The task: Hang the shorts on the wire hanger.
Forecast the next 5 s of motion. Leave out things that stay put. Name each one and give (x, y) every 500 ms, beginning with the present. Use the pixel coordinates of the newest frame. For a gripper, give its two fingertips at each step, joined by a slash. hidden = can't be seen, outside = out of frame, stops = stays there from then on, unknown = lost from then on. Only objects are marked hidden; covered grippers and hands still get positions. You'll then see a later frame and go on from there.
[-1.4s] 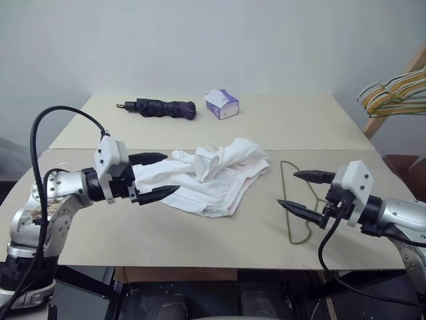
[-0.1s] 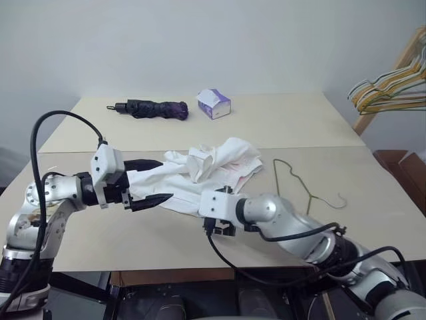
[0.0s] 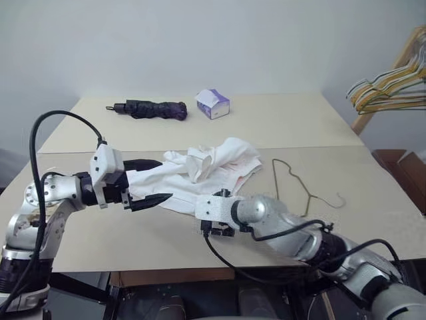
white shorts: (197, 177) (198, 180) (198, 183) (201, 183) (205, 183) (205, 173) (201, 148) (182, 106) (189, 137) (187, 170) (185, 194)
green wire hanger: (294, 197) (291, 197) (288, 196) (287, 197) (284, 196) (282, 195) (284, 195) (283, 194) stops
left gripper: (162, 163)/(173, 195) (152, 181)/(156, 212) (142, 199)/(139, 230) (141, 194)/(136, 218) (146, 190)/(145, 199) (144, 176)/(144, 179) (133, 136)/(133, 139) (101, 71)/(101, 74) (121, 137)/(121, 140) (126, 211)/(126, 213) (125, 260)/(125, 263)
right gripper: (210, 196)/(204, 219) (218, 201)/(215, 215) (227, 205)/(226, 212) (233, 205)/(233, 208) (236, 203)/(236, 207) (238, 183)/(238, 186) (238, 132)/(238, 135) (227, 74)/(227, 77) (238, 135)/(238, 138) (243, 177)/(244, 181) (246, 202)/(248, 207)

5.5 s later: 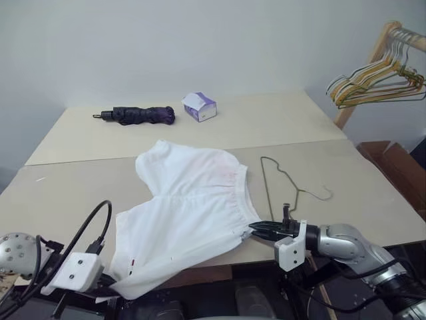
white shorts: (186, 213) (188, 216) (189, 218) (190, 218) (191, 218) (188, 219) (182, 222) (176, 224) (172, 225) stops
green wire hanger: (283, 194) (287, 195) (291, 196) (293, 195) (300, 181) (310, 136) (257, 150) (242, 159) (229, 163) (232, 157) (232, 154)
left gripper: (122, 289)/(122, 293) (146, 232)/(149, 248) (170, 174)/(176, 204) (176, 164)/(182, 196) (178, 162)/(185, 192) (180, 143)/(191, 170) (185, 141)/(193, 166) (195, 159)/(199, 184) (204, 177)/(203, 203) (202, 182)/(203, 194) (201, 182)/(201, 186)
right gripper: (249, 225)/(251, 231) (275, 216)/(268, 228) (302, 207)/(285, 225) (298, 215)/(286, 226) (302, 210)/(300, 213) (315, 168)/(313, 171) (292, 152)/(291, 156) (277, 155)/(276, 158) (265, 154)/(265, 157) (269, 148)/(269, 151) (271, 144)/(271, 148)

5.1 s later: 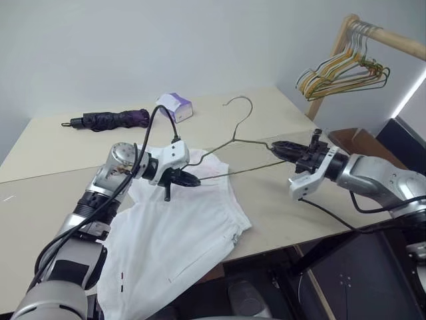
white shorts: (170, 225) (170, 225) (175, 225) (177, 224) (179, 224) (181, 222) (185, 220) (187, 219) (189, 218) stops
green wire hanger: (232, 154) (226, 170) (235, 171) (240, 173) (250, 175) (272, 184) (289, 193) (296, 192) (298, 195) (285, 191) (277, 185)
left gripper: (200, 181)/(200, 184) (185, 180)/(185, 183) (192, 179)/(192, 182) (195, 177)/(195, 182) (188, 160)/(189, 178) (181, 151)/(184, 180) (178, 168)/(180, 199) (177, 171)/(180, 202) stops
right gripper: (272, 143)/(271, 148) (272, 159)/(266, 193) (270, 169)/(266, 195) (270, 188)/(269, 192) (279, 200)/(277, 204) (290, 218)/(289, 222) (296, 236)/(295, 239) (300, 236)/(299, 239) (301, 240)/(300, 243) (292, 236)/(290, 238) (286, 226)/(285, 229)

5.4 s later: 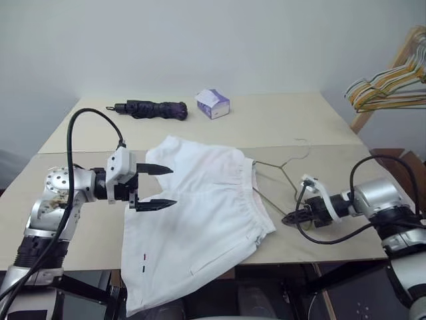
white shorts: (194, 216) (192, 215) (190, 215) (179, 221) (173, 224) (172, 225) (171, 225) (173, 224) (174, 223) (185, 225) (193, 224)
green wire hanger: (272, 180) (261, 165) (248, 149) (228, 161) (223, 163) (217, 159) (211, 155) (212, 152) (213, 152) (205, 172) (201, 182)
left gripper: (174, 171)/(177, 202) (172, 152)/(177, 184) (170, 130)/(175, 163) (188, 141)/(183, 174) (188, 154)/(187, 173) (182, 162)/(183, 173) (177, 170)/(178, 174) (178, 171)/(179, 174) (179, 172)/(180, 175) (173, 186)/(174, 189) (170, 189)/(171, 192)
right gripper: (282, 219)/(282, 221) (280, 198)/(279, 201) (278, 177)/(276, 179) (263, 183)/(262, 186) (260, 185)/(259, 187) (275, 189)/(268, 198) (293, 194)/(280, 211) (255, 205)/(242, 215) (232, 211)/(228, 214) (246, 203)/(245, 205) (262, 201)/(261, 204)

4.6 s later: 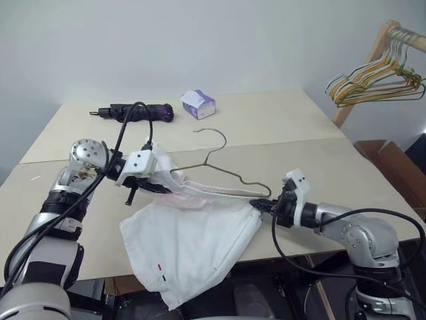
white shorts: (188, 225) (194, 224) (197, 222) (198, 223) (202, 221) (209, 218) (215, 215) (216, 215) (217, 215) (223, 213) (254, 199)
green wire hanger: (203, 177) (201, 183) (202, 172) (201, 181) (203, 182) (207, 176) (210, 171) (214, 168) (218, 168) (248, 162) (304, 149)
left gripper: (171, 190)/(172, 193) (170, 189)/(171, 192) (173, 187)/(174, 190) (170, 191)/(172, 194) (170, 189)/(172, 192) (173, 184)/(174, 186) (175, 178)/(176, 181) (178, 176)/(179, 178) (174, 168)/(176, 176) (165, 125)/(172, 154) (186, 87)/(202, 114)
right gripper: (250, 201)/(250, 203) (265, 201)/(264, 204) (263, 201)/(262, 204) (265, 203)/(264, 206) (264, 193)/(260, 200) (262, 175)/(253, 189) (260, 157)/(246, 179) (250, 173)/(241, 190) (247, 191)/(245, 194) (261, 201)/(260, 204) (294, 185)/(293, 188)

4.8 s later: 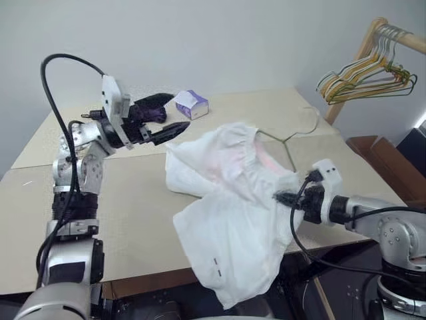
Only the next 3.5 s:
white shorts: (232, 208) (288, 187) (344, 180) (372, 185) (374, 191) (371, 193) stops
green wire hanger: (274, 155) (347, 140) hidden hidden hidden hidden hidden hidden
left gripper: (175, 95)/(190, 123) (202, 75)/(220, 102) (209, 67)/(227, 92) (218, 71)/(235, 96) (224, 78)/(240, 105) (223, 86)/(239, 113) (218, 93)/(233, 120) (210, 98)/(226, 126)
right gripper: (275, 194)/(274, 197) (323, 172)/(322, 175) (384, 155)/(383, 159) (418, 160)/(417, 164) (418, 167)/(416, 171) (416, 167)/(414, 171) (421, 150)/(413, 149) (425, 119)/(408, 111)

